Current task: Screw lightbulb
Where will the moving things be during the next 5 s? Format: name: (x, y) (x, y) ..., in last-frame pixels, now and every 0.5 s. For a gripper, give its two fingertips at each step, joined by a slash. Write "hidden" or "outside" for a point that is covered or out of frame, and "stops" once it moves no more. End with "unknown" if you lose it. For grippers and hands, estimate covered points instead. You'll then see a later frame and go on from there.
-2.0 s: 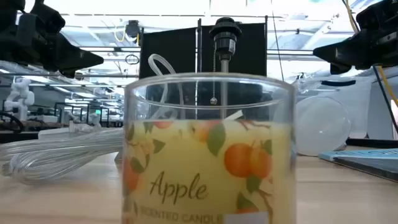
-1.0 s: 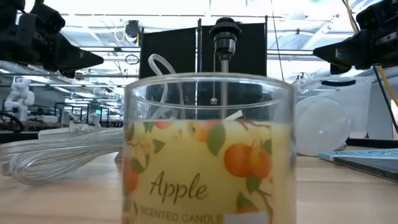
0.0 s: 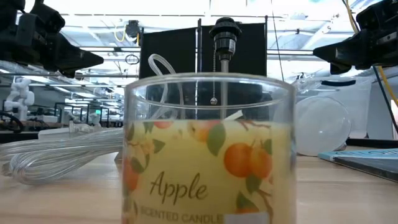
robot's left gripper: (104, 62)/(104, 62) (104, 53)/(104, 53) (106, 17)/(106, 17) (154, 38)/(153, 36) (184, 93)/(182, 85) (202, 106)/(202, 100) (219, 114)/(219, 108) (241, 123)/(243, 119) (234, 123)/(235, 123) (231, 128)/(232, 127) (231, 128)/(232, 128)
robot's right gripper: (314, 52)/(314, 52) (314, 52)/(314, 52) (314, 52)/(314, 52) (314, 30)/(314, 30) (316, 15)/(316, 16) (290, 19)/(290, 20) (282, 21)/(282, 21) (290, 28)/(290, 28) (308, 58)/(308, 58) (343, 90)/(321, 94) (343, 131)/(316, 129)

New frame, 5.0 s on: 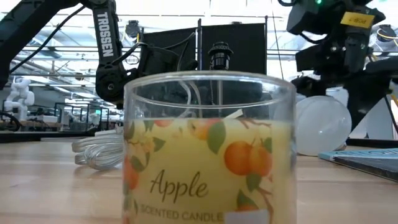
white light bulb: (321, 126) (314, 125) (296, 92) (276, 51) (256, 11) (241, 3) (228, 3) (224, 4) (220, 5) stops
robot's left gripper: (231, 128)/(232, 128) (231, 128)/(232, 128) (231, 128)/(232, 128) (232, 128)/(233, 128) (237, 103)/(242, 98) (214, 81)/(217, 77) (187, 59)/(189, 56) outside outside outside outside
robot's right gripper: (343, 131)/(316, 129) (338, 157)/(311, 152) (309, 147)/(296, 144) (272, 68)/(261, 71) (250, 13)/(242, 20) outside outside/(211, 2) outside/(208, 5) (208, 6)/(206, 14) stops

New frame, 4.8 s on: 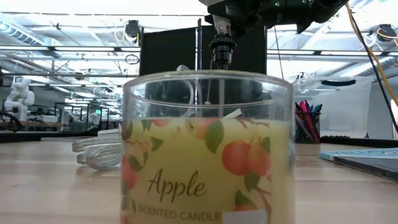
robot's right gripper: (209, 8)/(206, 16) (209, 8)/(206, 16) (209, 8)/(206, 16) (209, 8)/(206, 16) (209, 11)/(207, 19) (210, 7)/(206, 19) (212, 5)/(208, 20) (221, 9)/(219, 22) (229, 16)/(226, 28) (249, 19)/(245, 28) (243, 16)/(243, 16)

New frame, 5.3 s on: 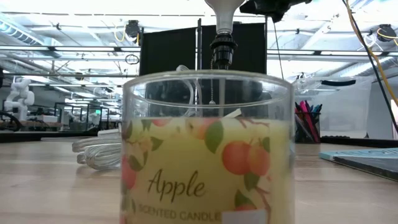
robot's right gripper: (241, 9)/(241, 9) (241, 2)/(241, 2) (242, 3)/(242, 3) outside (253, 3)/(253, 3) outside outside outside outside outside outside

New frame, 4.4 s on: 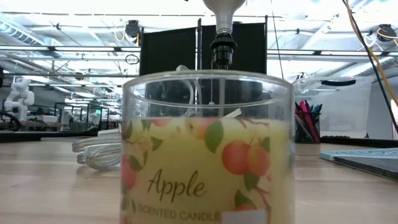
robot's left gripper: outside outside outside outside outside outside (197, 1)/(197, 1) (200, 10)/(200, 10) (199, 16)/(199, 16) outside outside
robot's right gripper: outside outside outside outside (246, 10)/(246, 10) (243, 2)/(243, 2) (243, 4)/(243, 4) (244, 2)/(244, 2) (248, 7)/(248, 7) (246, 8)/(246, 8) (245, 3)/(245, 3)

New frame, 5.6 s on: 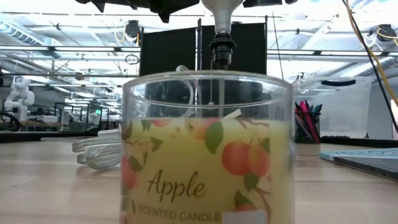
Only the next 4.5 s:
robot's left gripper: (198, 0)/(198, 0) (204, 12)/(204, 12) (201, 18)/(201, 18) outside outside (200, 4)/(200, 4) (196, 13)/(196, 13) outside outside (198, 17)/(198, 17)
robot's right gripper: (245, 5)/(245, 5) (247, 1)/(247, 1) (245, 3)/(245, 3) (245, 11)/(245, 11) (244, 2)/(244, 2) outside outside (244, 12)/(244, 12) (241, 5)/(241, 5) outside

